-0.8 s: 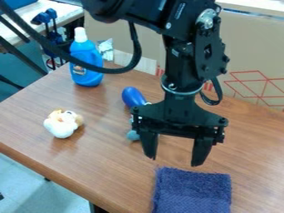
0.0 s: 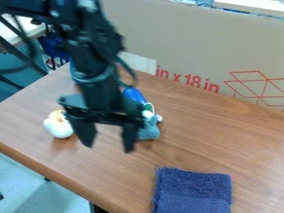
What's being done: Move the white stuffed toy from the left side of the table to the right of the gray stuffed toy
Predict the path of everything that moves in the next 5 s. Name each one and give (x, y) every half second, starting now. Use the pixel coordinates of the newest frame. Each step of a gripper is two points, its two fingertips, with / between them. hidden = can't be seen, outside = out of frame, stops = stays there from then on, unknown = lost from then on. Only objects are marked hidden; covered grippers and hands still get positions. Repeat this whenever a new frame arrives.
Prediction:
white stuffed toy: (63, 124) (63, 124) (63, 124) (63, 124) (63, 127) (62, 131) (90, 113) (158, 106) (226, 127) (242, 135) (225, 136)
black robot gripper: (89, 147)/(128, 152) (41, 126)/(73, 132) (25, 119)/(55, 125) (34, 121)/(62, 126) (42, 125)/(69, 129) (46, 129)/(72, 132) (76, 110)/(102, 114) (144, 101)/(170, 107) (210, 124)/(237, 131) (226, 134)/(253, 140) (207, 137)/(235, 141)

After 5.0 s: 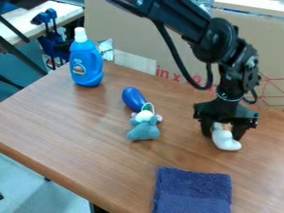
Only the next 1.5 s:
white stuffed toy: (225, 136) (220, 135) (215, 135) (211, 134)
black robot gripper: (207, 137)/(235, 141) (196, 143)/(228, 151) (185, 149)/(221, 161) (176, 154)/(215, 169)

